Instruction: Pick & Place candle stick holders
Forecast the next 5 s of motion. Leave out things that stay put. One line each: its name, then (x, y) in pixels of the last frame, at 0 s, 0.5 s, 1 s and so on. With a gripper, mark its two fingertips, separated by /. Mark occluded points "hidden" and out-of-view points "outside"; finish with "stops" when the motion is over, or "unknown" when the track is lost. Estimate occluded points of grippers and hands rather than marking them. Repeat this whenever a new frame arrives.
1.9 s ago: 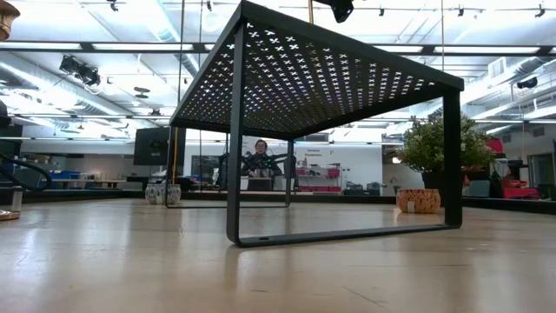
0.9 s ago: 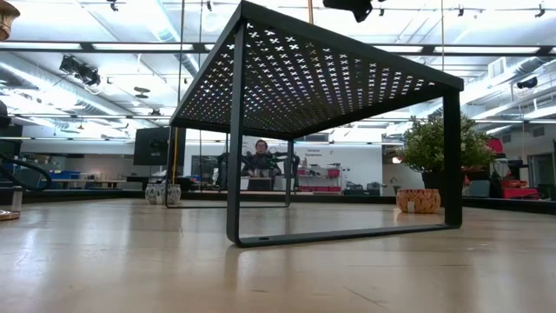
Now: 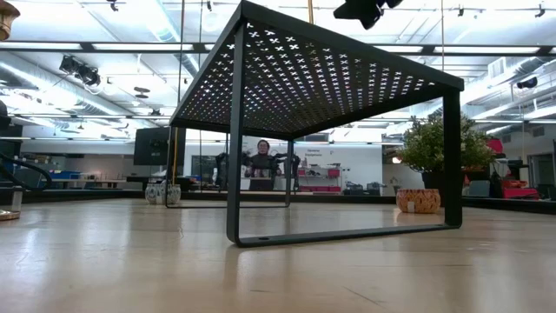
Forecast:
robot's right gripper: outside/(339, 13) (353, 8)/(345, 22) (369, 38)/(360, 51) (373, 66)/(365, 76) (386, 95)/(378, 104) (396, 125)/(390, 131) (409, 147)/(402, 153) (415, 161)/(407, 166) (414, 173)/(405, 173) (412, 178)/(404, 171) (413, 178)/(408, 173)

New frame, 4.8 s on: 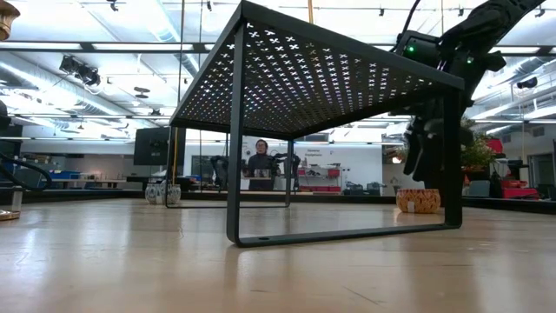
orange speckled candle holder: (419, 201) (419, 201) (419, 201) (419, 201) (419, 201) (419, 201) (418, 201) (415, 188) (411, 170) (407, 150) (410, 126)
robot's right gripper: (411, 178)/(405, 171) (417, 179)/(412, 176) (415, 176)/(406, 175) (417, 188)/(406, 186) (416, 199)/(404, 196) (416, 201)/(404, 198) (415, 200)/(405, 198) (415, 201)/(405, 198) (420, 195)/(409, 193) (405, 149)/(397, 152) (404, 125)/(396, 130)

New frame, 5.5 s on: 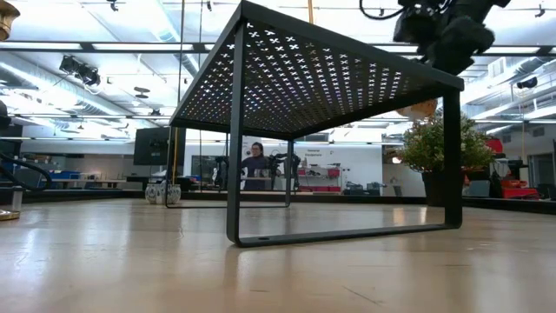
orange speckled candle holder: (415, 104) (430, 84) (440, 46) (452, 14) hidden hidden hidden (285, 0) (276, 6) (272, 23) (268, 29)
robot's right gripper: (416, 100)/(403, 107) (442, 82)/(417, 92) (454, 42)/(418, 62) (480, 1)/(420, 32) outside/(392, 5) outside outside outside outside/(262, 11) (286, 21)/(262, 43) (286, 29)/(262, 49)

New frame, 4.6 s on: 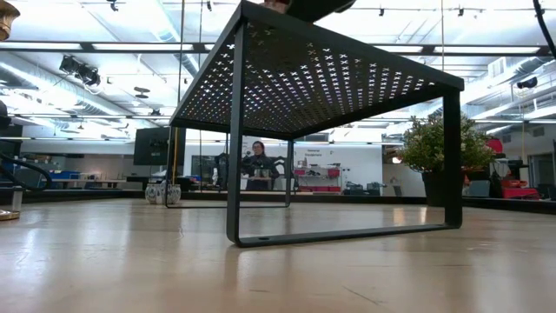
robot's right gripper: (290, 32)/(265, 51) (284, 27)/(260, 48) (279, 24)/(256, 45) (278, 28)/(255, 50) outside/(273, 20) outside/(317, 12) (408, 20)/(361, 45) (446, 41)/(400, 61) (488, 49)/(434, 68) outside/(477, 60) outside/(490, 35)

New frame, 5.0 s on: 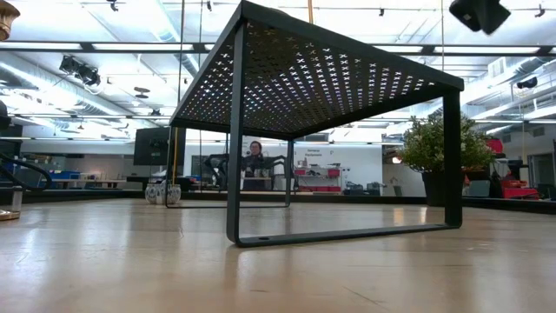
robot's right gripper: outside/(490, 35) outside outside outside outside outside outside outside outside outside outside

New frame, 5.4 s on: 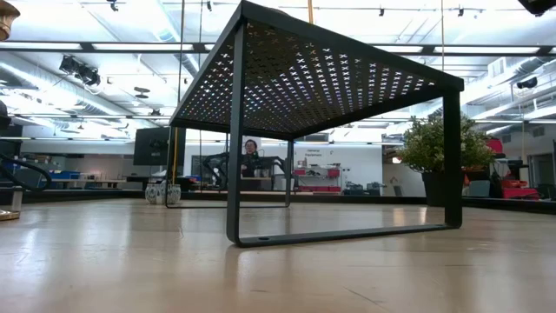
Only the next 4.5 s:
gold candlestick holder: hidden hidden (547, 63) (527, 58) (494, 50) (461, 42) (419, 38) (381, 36) (364, 35) (366, 37)

